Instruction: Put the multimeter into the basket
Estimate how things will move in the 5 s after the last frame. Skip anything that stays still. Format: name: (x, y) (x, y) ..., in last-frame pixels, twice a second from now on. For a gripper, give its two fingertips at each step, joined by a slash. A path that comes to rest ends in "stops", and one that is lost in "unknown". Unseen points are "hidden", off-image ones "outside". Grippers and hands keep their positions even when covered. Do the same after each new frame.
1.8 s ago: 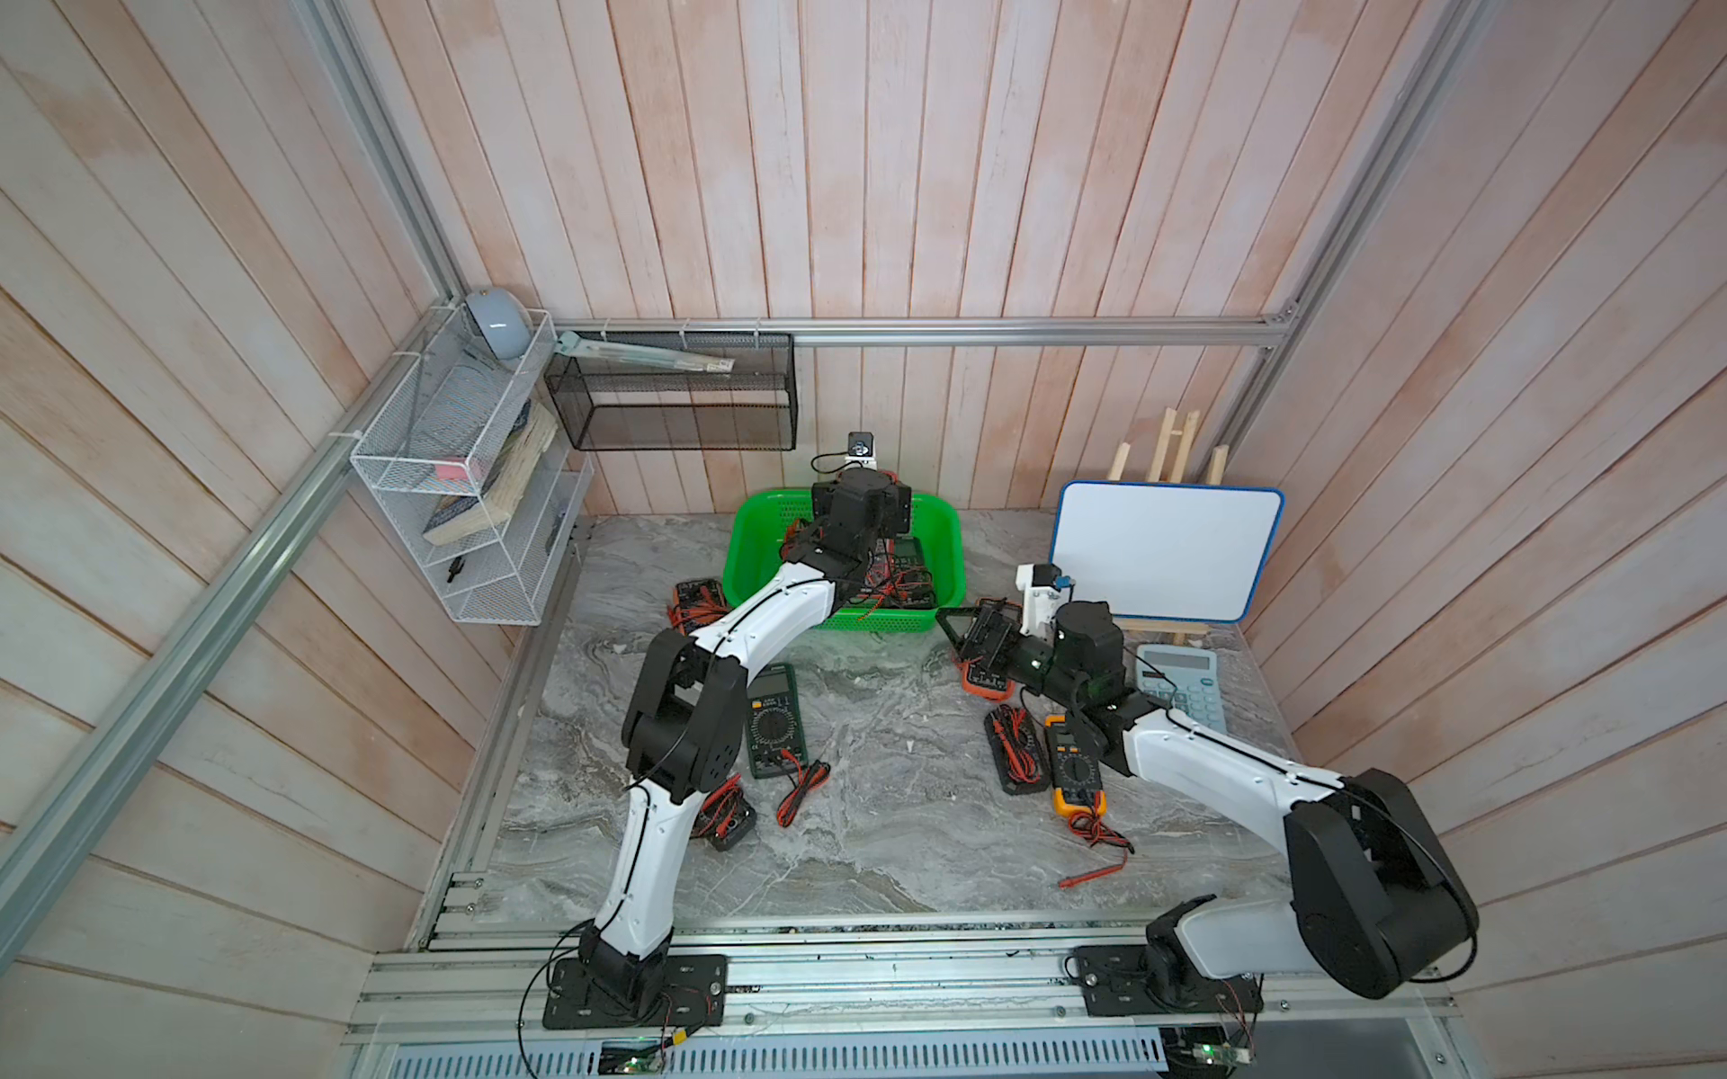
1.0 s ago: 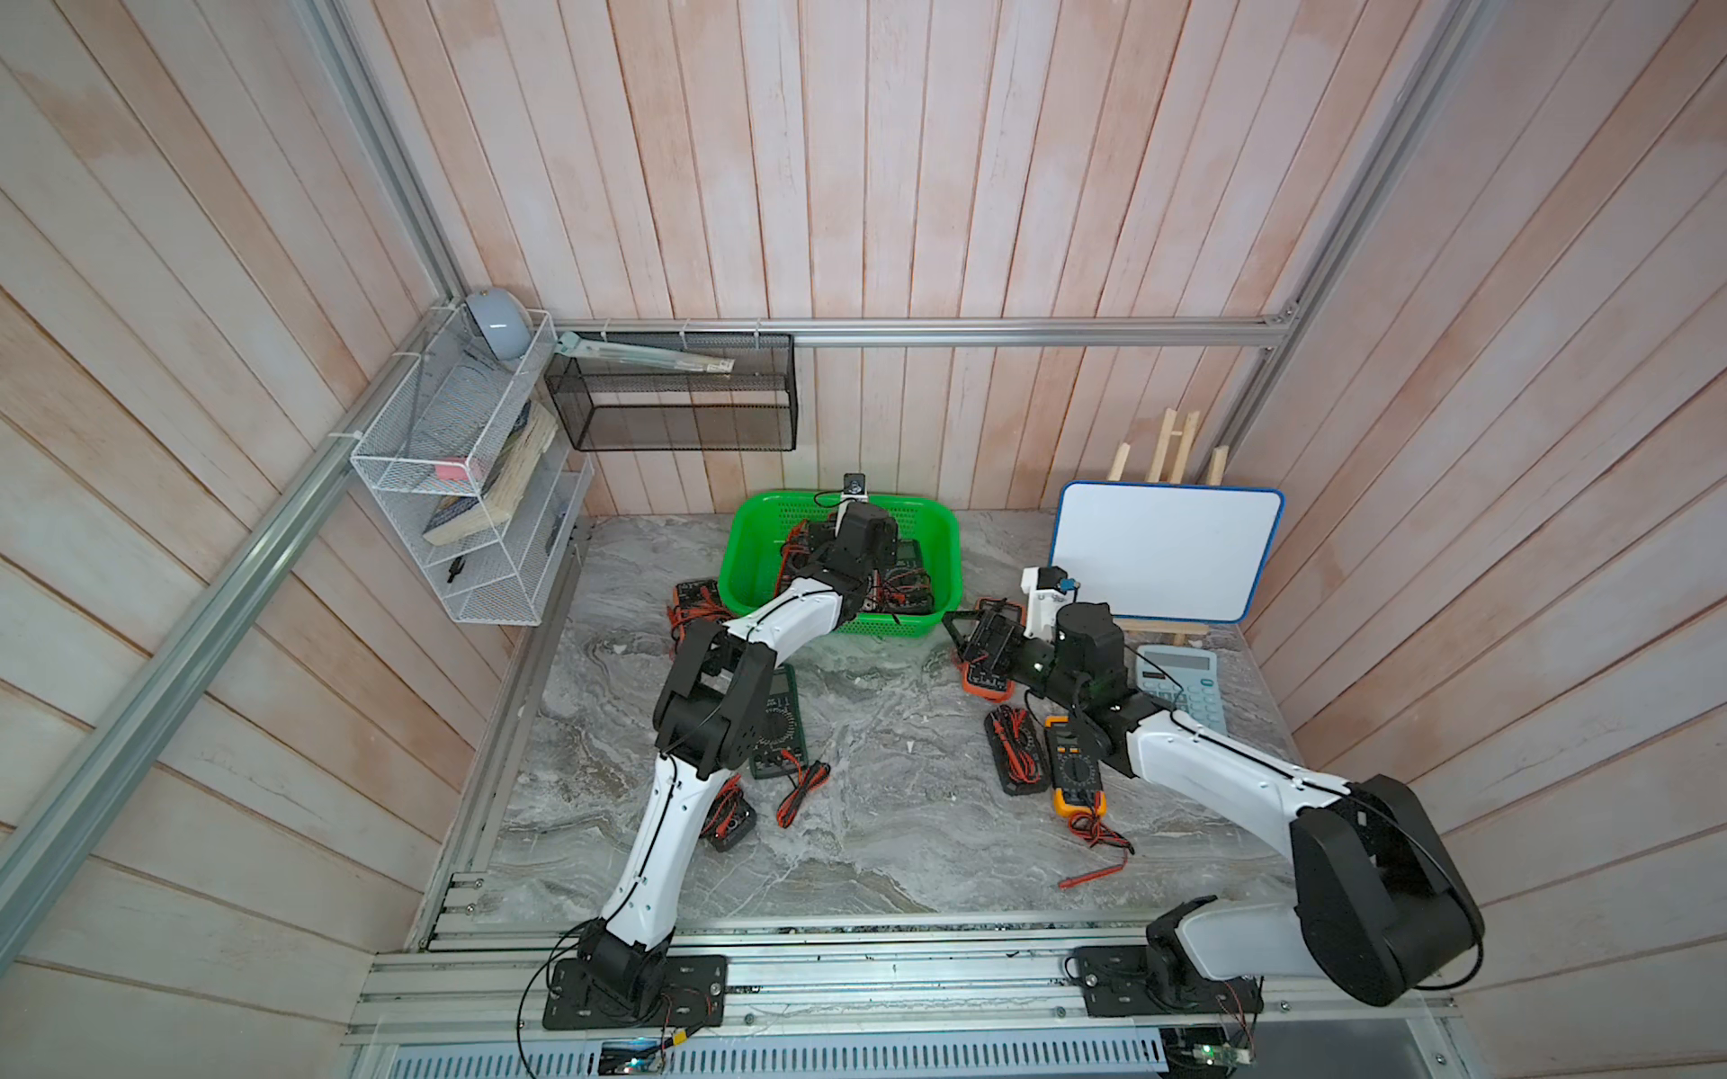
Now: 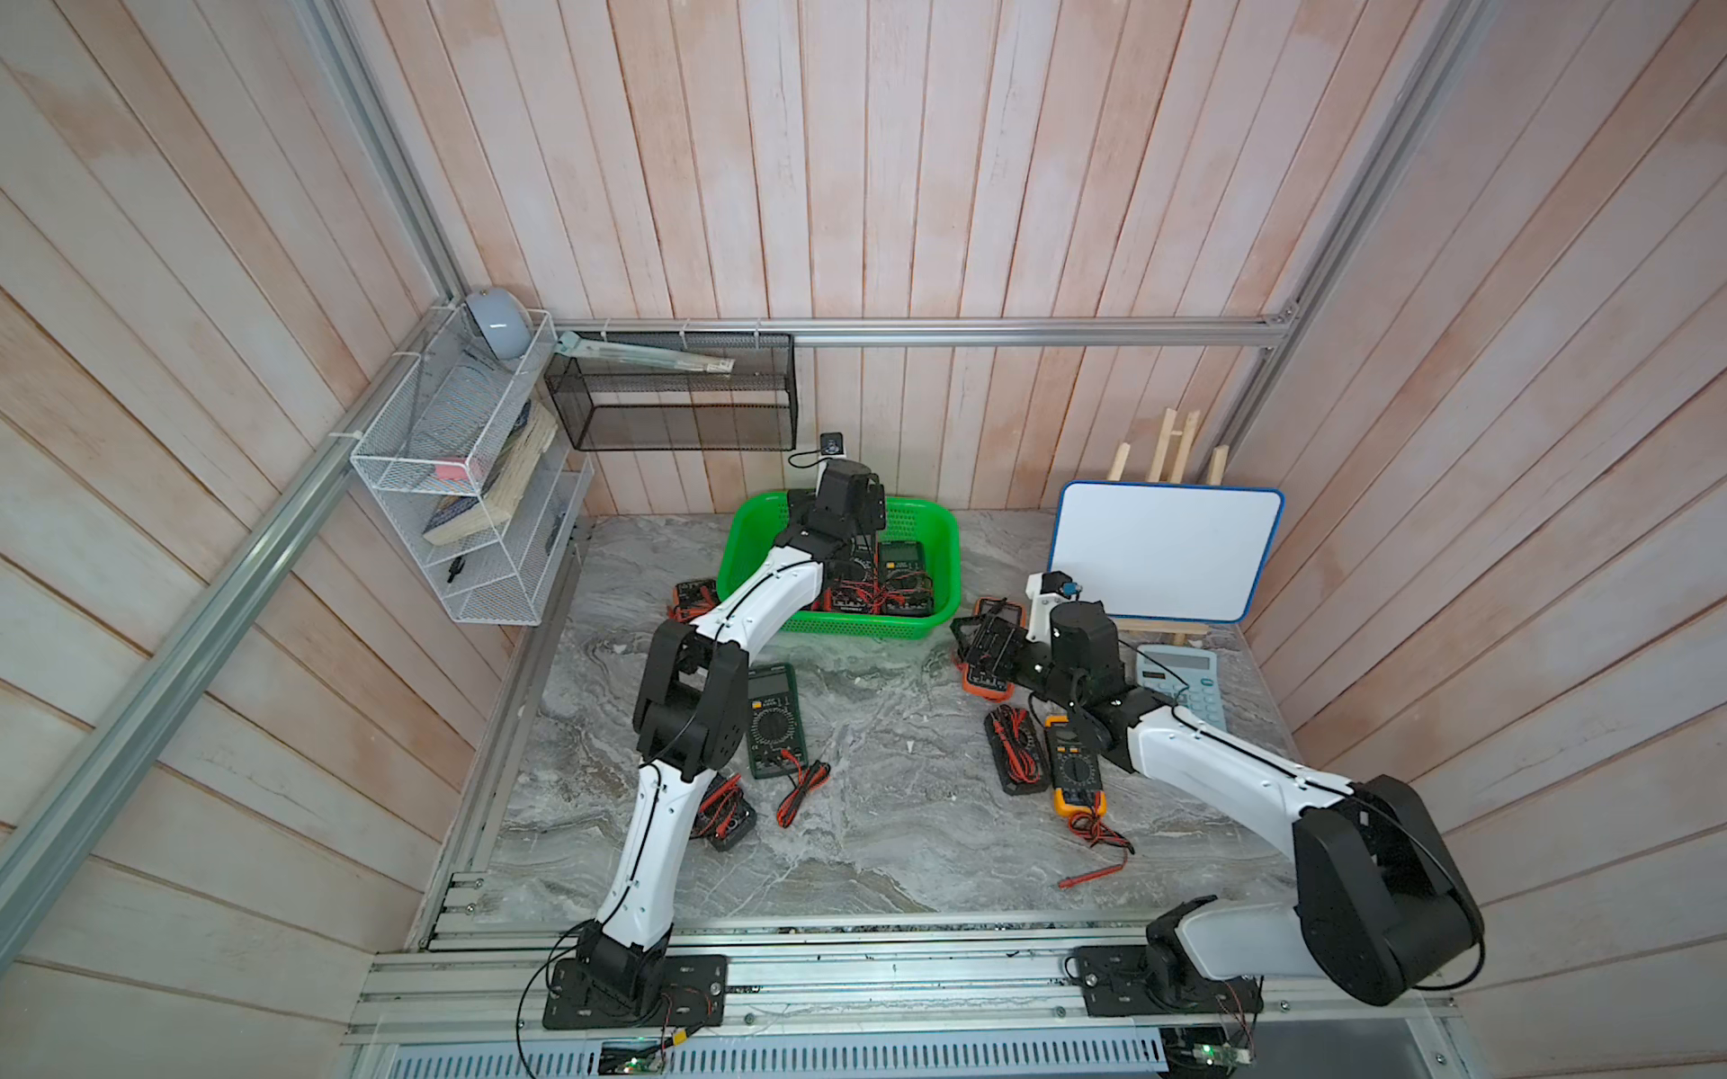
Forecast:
dark green multimeter: (774, 720) (774, 720) (774, 720) (774, 720) (774, 720) (774, 720) (774, 720) (774, 711) (778, 629) (790, 536) (803, 504)
robot's left gripper: (810, 494)/(869, 491) (800, 503)/(862, 497) (791, 591)/(853, 583) (765, 668)/(826, 653) (753, 718)/(814, 699) (746, 728)/(808, 710) (744, 746)/(805, 730) (753, 743)/(806, 730) (761, 666)/(816, 652) (758, 550)/(813, 546) (776, 515)/(829, 527)
robot's right gripper: (955, 623)/(999, 642) (962, 623)/(1008, 645) (969, 646)/(1023, 664) (943, 678)/(998, 687) (906, 680)/(958, 685) (895, 679)/(946, 683) (892, 674)/(942, 678) (892, 665)/(942, 670) (908, 620)/(952, 634) (904, 604)/(943, 618) (899, 612)/(938, 626)

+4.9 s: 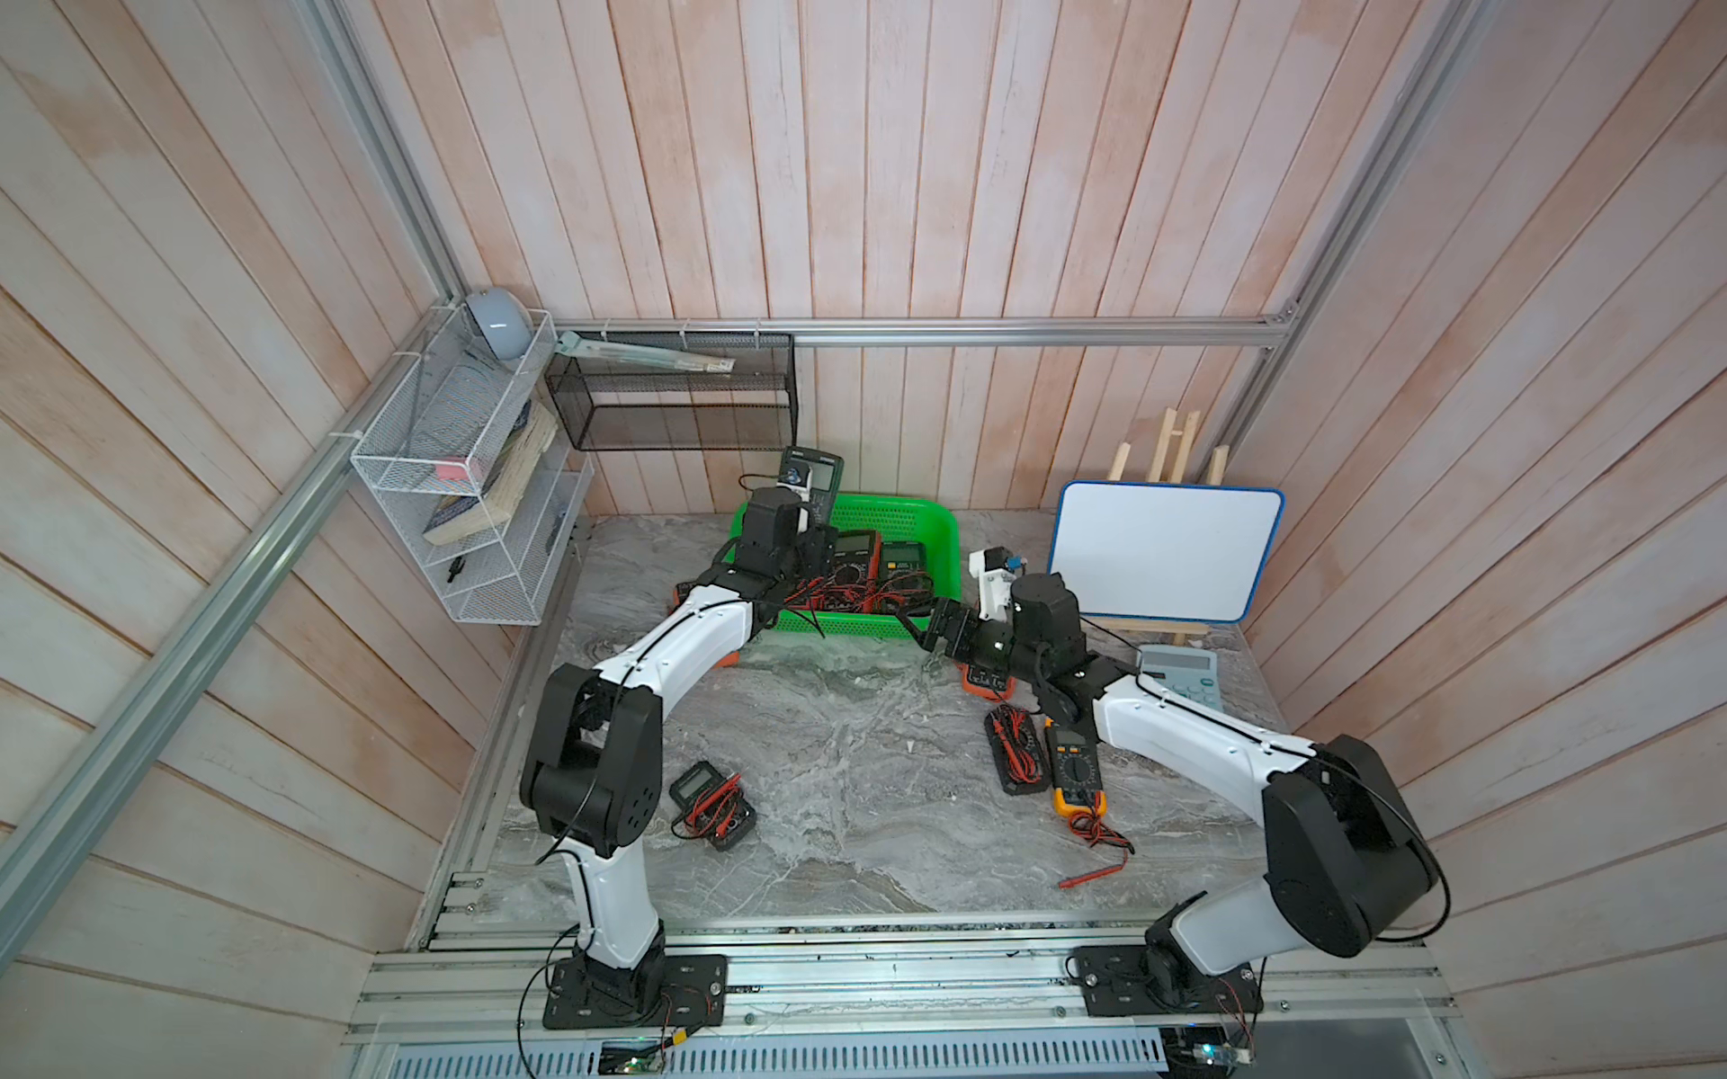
dark green multimeter: (804, 502) (801, 514) (792, 528) (780, 544) stops
robot's left gripper: (775, 519)/(827, 529) (780, 517)/(830, 530) (767, 548)/(816, 558) (752, 559)/(800, 561) (748, 556)/(804, 554) (741, 529)/(801, 524) (738, 585)/(797, 571) (753, 623)/(807, 604) stops
robot's right gripper: (899, 612)/(938, 626) (900, 614)/(939, 629) (899, 615)/(939, 631) (899, 616)/(939, 631) (900, 617)/(940, 633) (922, 627)/(969, 647) (971, 638)/(1028, 660) (962, 638)/(1019, 655) (963, 641)/(1021, 657) (960, 651)/(1016, 665) (963, 657)/(1015, 670)

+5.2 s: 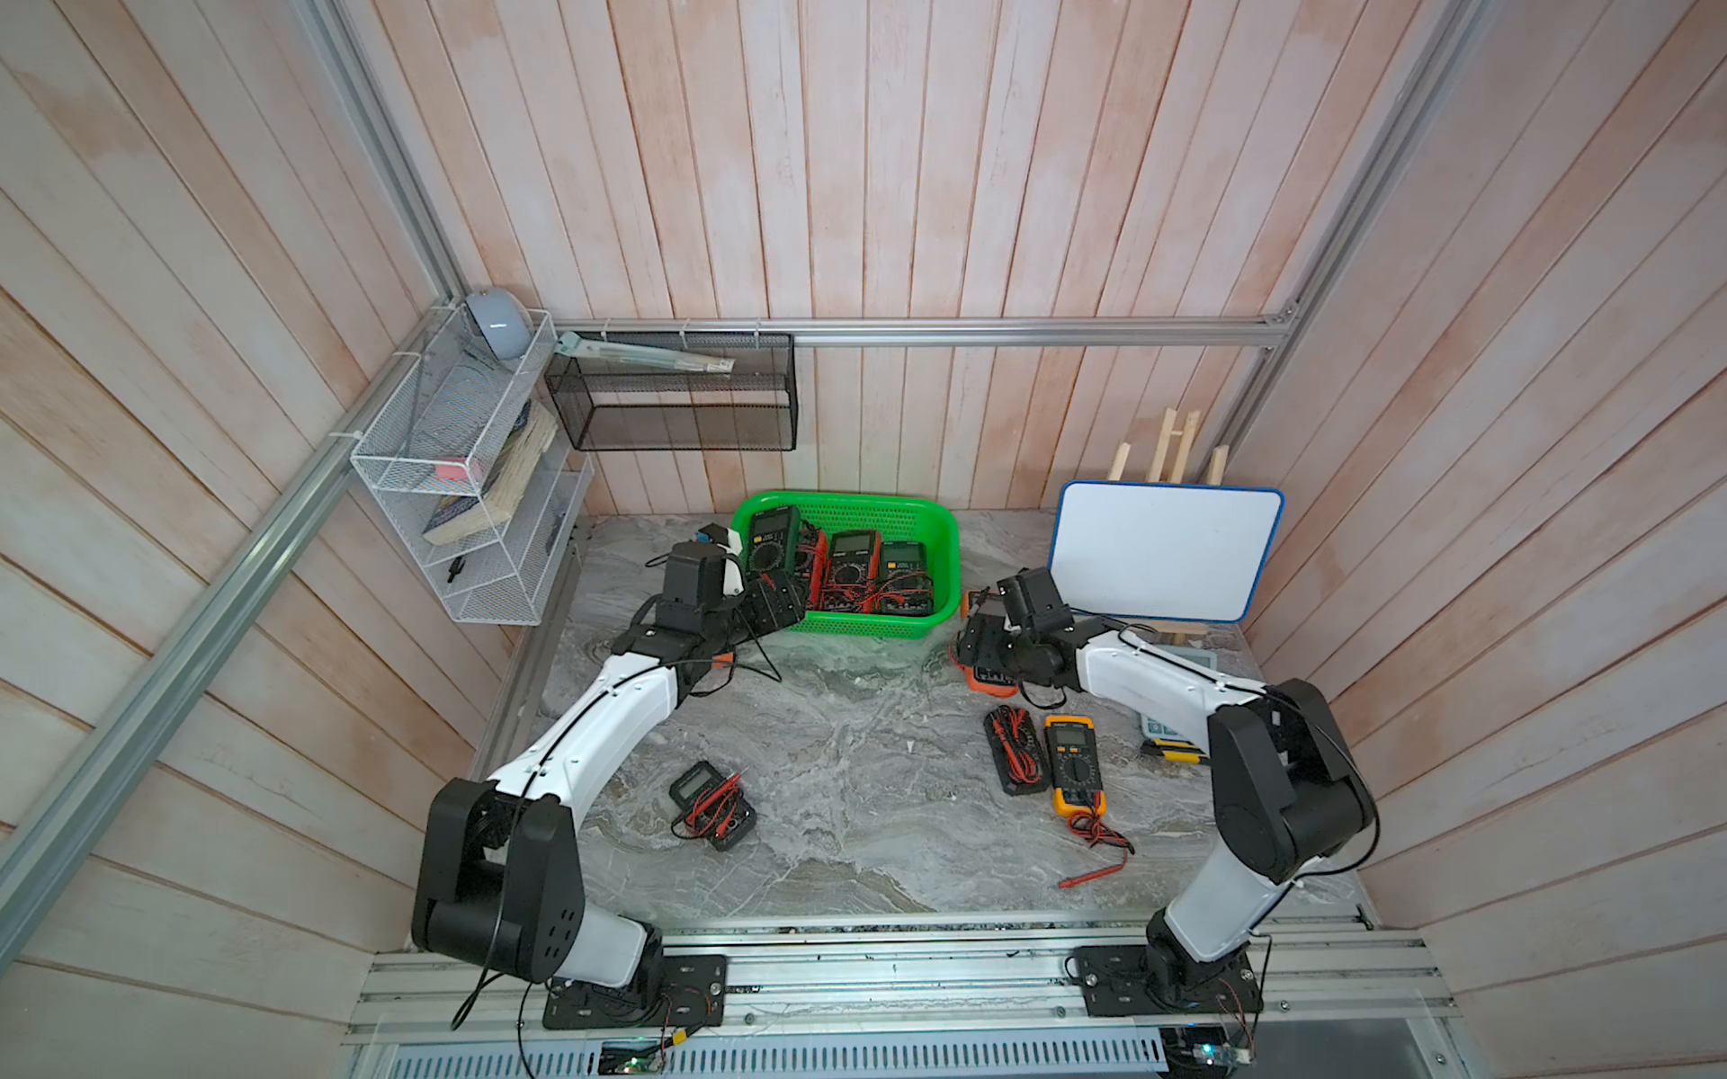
orange and black multimeter: (993, 647) (978, 599) (934, 538) (914, 544) (909, 550) stops
robot's left gripper: (755, 610)/(807, 589) (743, 604)/(797, 582) (725, 606)/(781, 581) (725, 607)/(781, 582) (723, 609)/(779, 583) (724, 610)/(779, 584) (719, 611)/(775, 584) (682, 614)/(739, 582) (673, 645)/(731, 619) (674, 666)/(734, 647) (677, 647)/(736, 635)
robot's right gripper: (963, 645)/(1016, 659) (949, 588)/(1002, 604) (903, 538)/(954, 550) (889, 546)/(938, 556) (881, 551)/(930, 561) (882, 545)/(936, 558) (889, 532)/(943, 547) (902, 528)/(958, 542) (890, 589)/(939, 596) (877, 615)/(922, 623) (876, 614)/(920, 622)

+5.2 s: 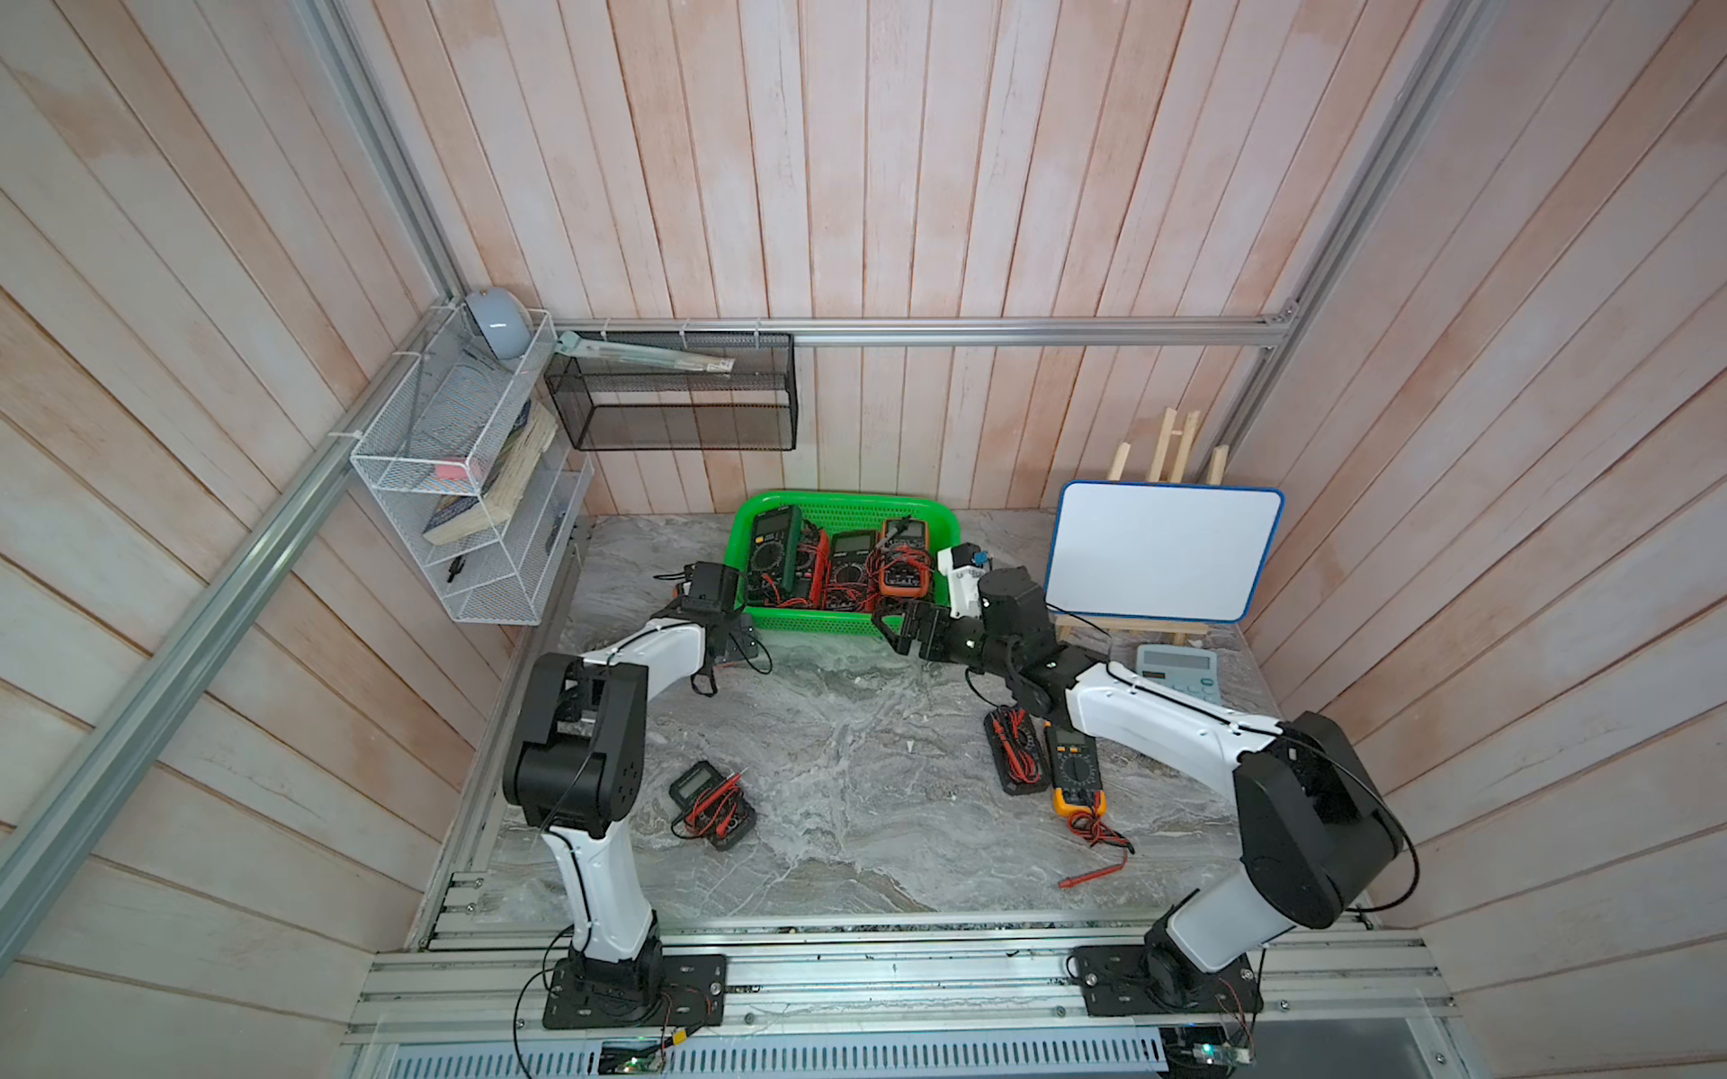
large orange multimeter: (704, 623) (712, 623) (711, 623) (715, 618) (763, 575) (805, 541) (833, 531) (843, 535) (846, 544) stops
robot's left gripper: (680, 651)/(739, 640) (685, 648)/(736, 639) (682, 667)/(736, 654) (676, 657)/(734, 639) (733, 598)/(794, 589) (773, 573)/(831, 568) (805, 546)/(860, 544) (824, 556)/(874, 556) (822, 562)/(877, 563) (822, 527)/(880, 527) (778, 568)/(841, 559)
robot's right gripper: (873, 616)/(917, 623) (874, 616)/(918, 623) (874, 616)/(918, 623) (872, 608)/(916, 615) (883, 578)/(926, 589) (918, 562)/(959, 579) (934, 574)/(977, 592) (943, 589)/(988, 609) (951, 594)/(997, 614) (958, 612)/(1005, 632) (939, 622)/(988, 637)

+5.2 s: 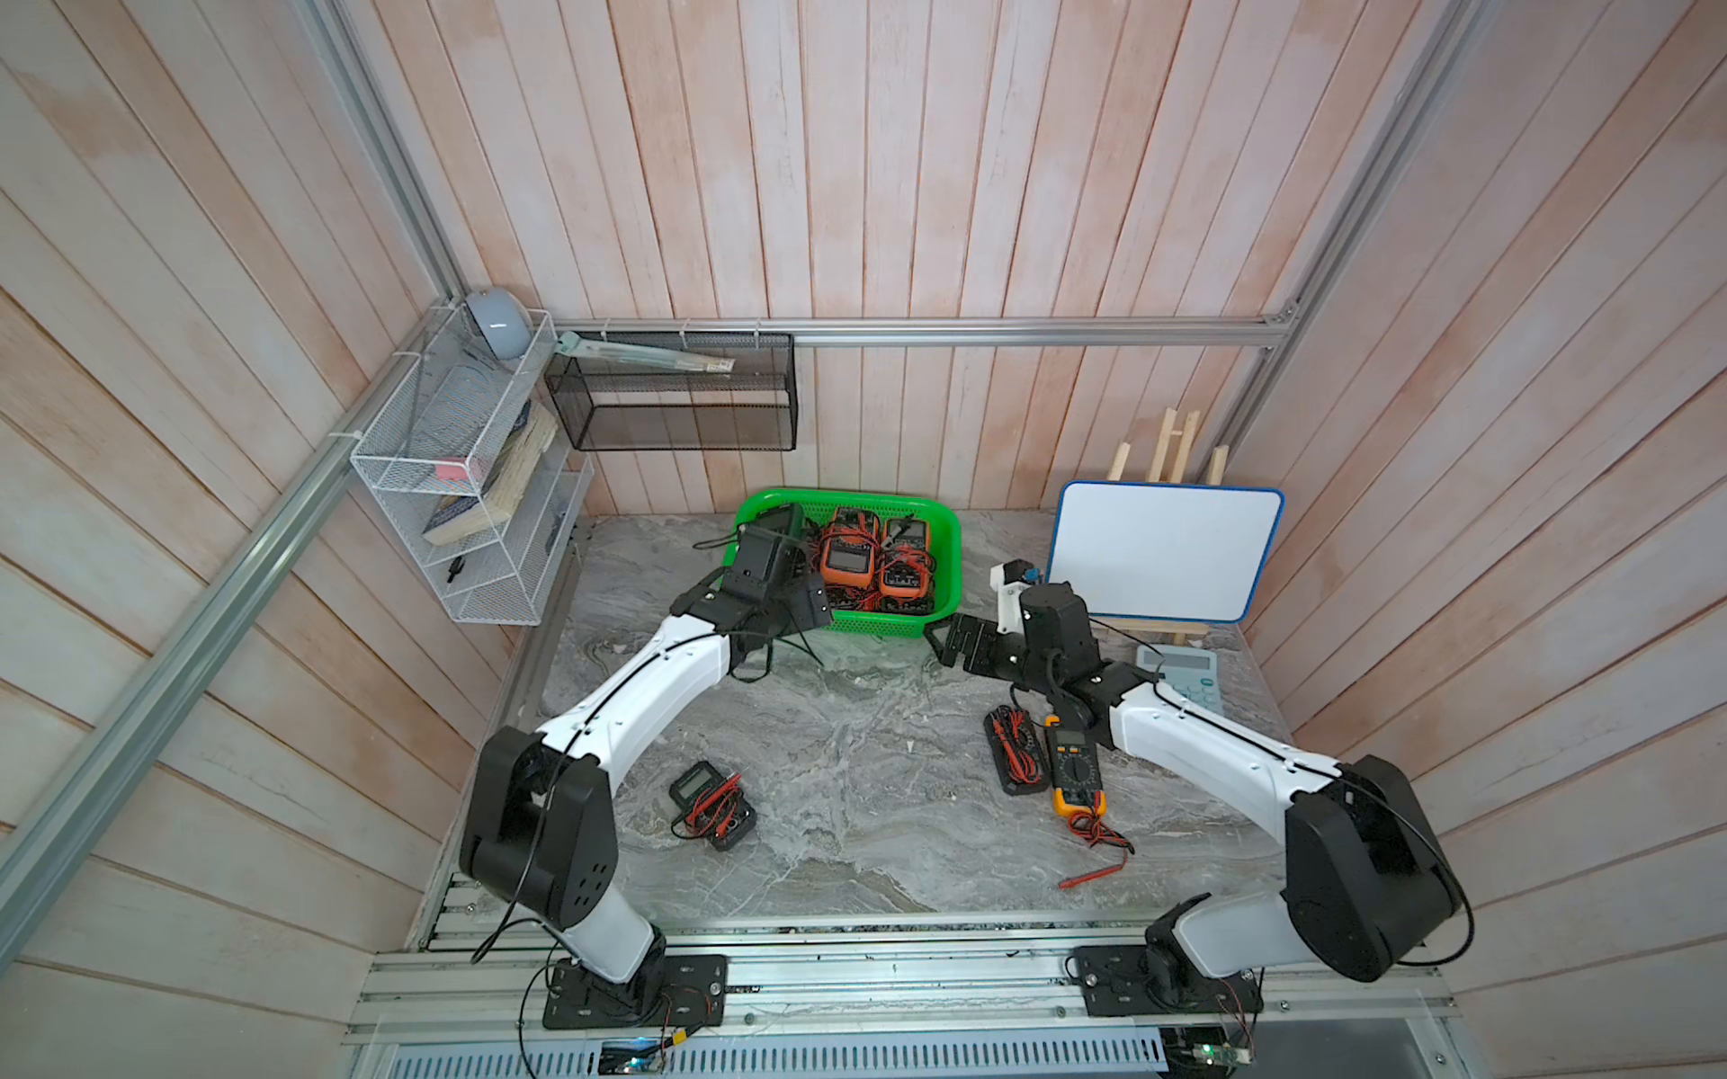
small black multimeter with red leads: (712, 804) (712, 804) (712, 804) (712, 804) (713, 803) (718, 801) (739, 705) (793, 612) (861, 560) (901, 553) (907, 561)
robot's left gripper: (757, 616)/(820, 599) (698, 735)/(751, 686) (667, 795)/(714, 738) (671, 807)/(719, 754) (678, 815)/(723, 767) (687, 803)/(722, 766) (700, 694)/(740, 664) (765, 584)/(808, 568) (851, 522)/(895, 519) (886, 511)/(929, 512) (887, 536)/(928, 538)
robot's right gripper: (926, 628)/(975, 640) (870, 658)/(919, 657) (860, 668)/(908, 664) (856, 663)/(905, 658) (854, 654)/(904, 651) (857, 653)/(906, 650) (878, 610)/(920, 620) (897, 569)/(931, 587) (939, 580)/(977, 602) (969, 615)/(1017, 635) (973, 629)/(1024, 647)

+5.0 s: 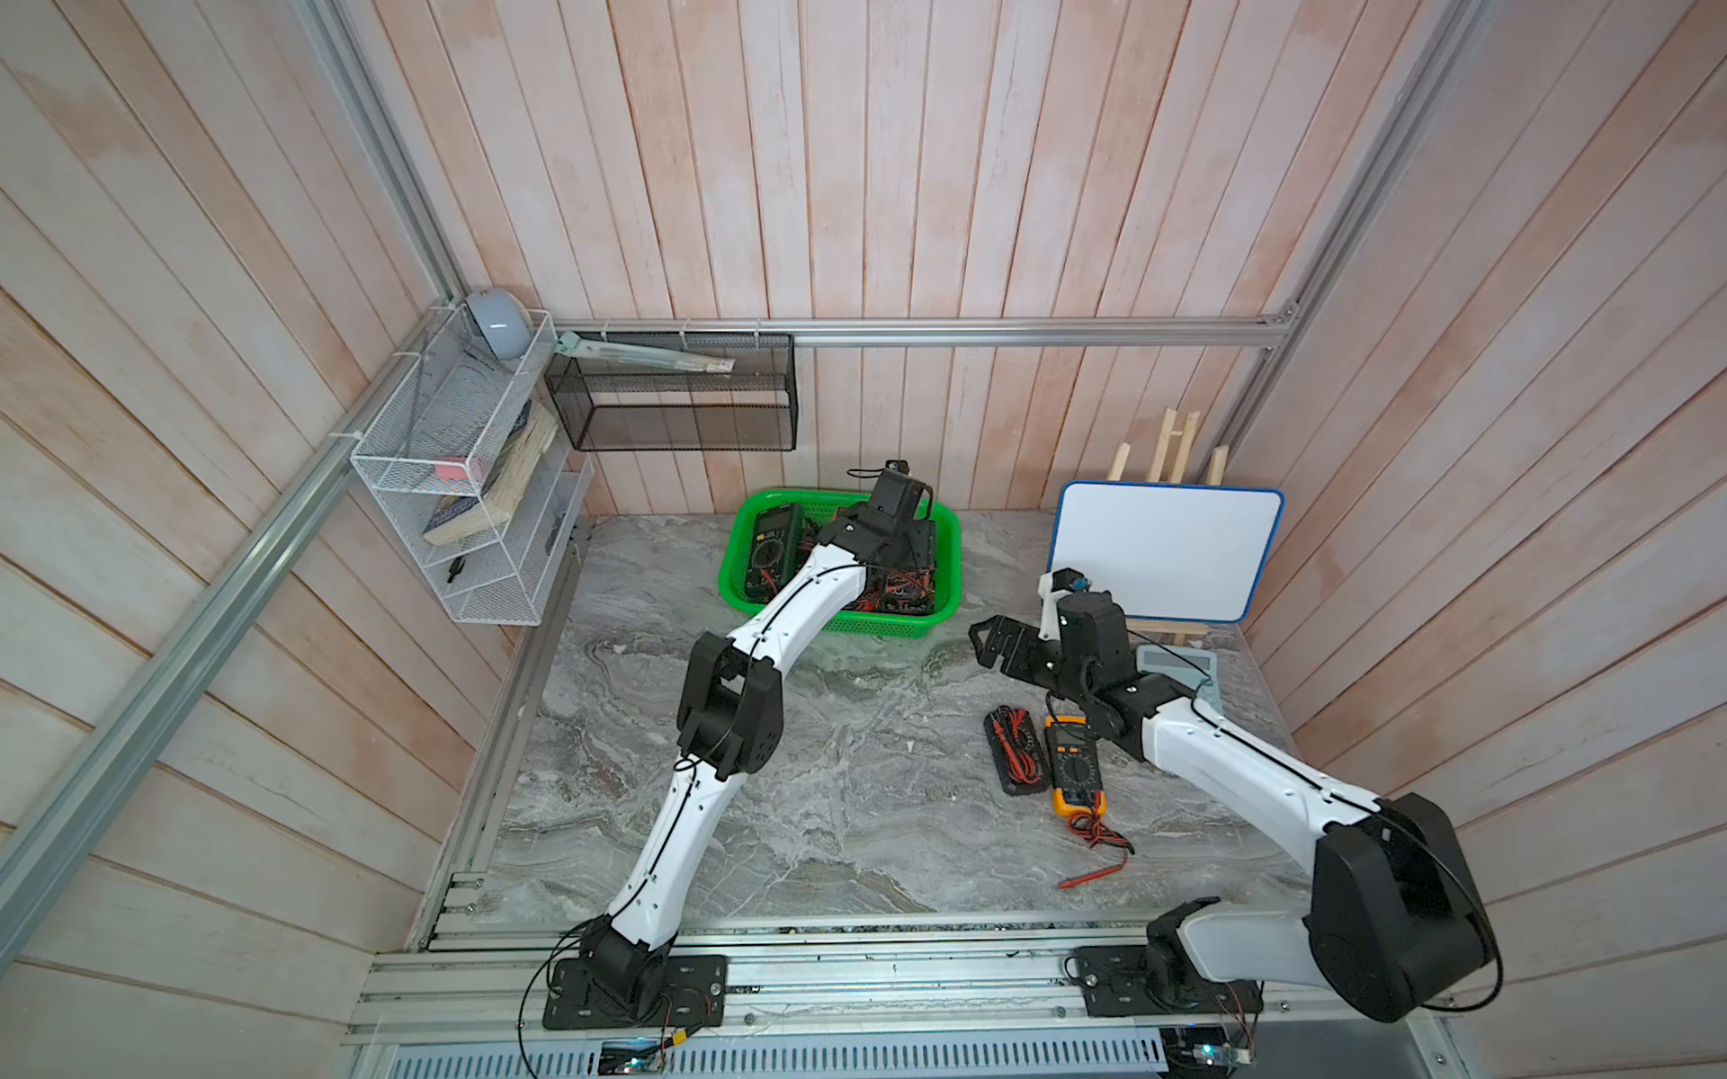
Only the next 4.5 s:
black multimeter wrapped in leads: (1017, 750) (1017, 750) (1017, 750) (1017, 750) (1017, 752) (997, 737) (967, 708) (937, 678) (897, 621) (850, 545)
robot's left gripper: (887, 536)/(928, 538) (883, 525)/(941, 527) (879, 492)/(941, 494) (844, 539)/(909, 541) (826, 589)/(890, 588) (811, 613)/(872, 606) (758, 648)/(816, 626) (724, 672)/(776, 641) (704, 675)/(748, 636) (692, 674)/(734, 633)
robot's right gripper: (973, 629)/(1024, 647) (972, 631)/(1024, 648) (973, 641)/(1026, 657) (984, 693)/(1040, 708) (977, 726)/(1035, 734) (966, 747)/(1021, 747) (953, 742)/(997, 739) (918, 684)/(961, 685) (856, 596)/(896, 600) (813, 528)/(852, 533)

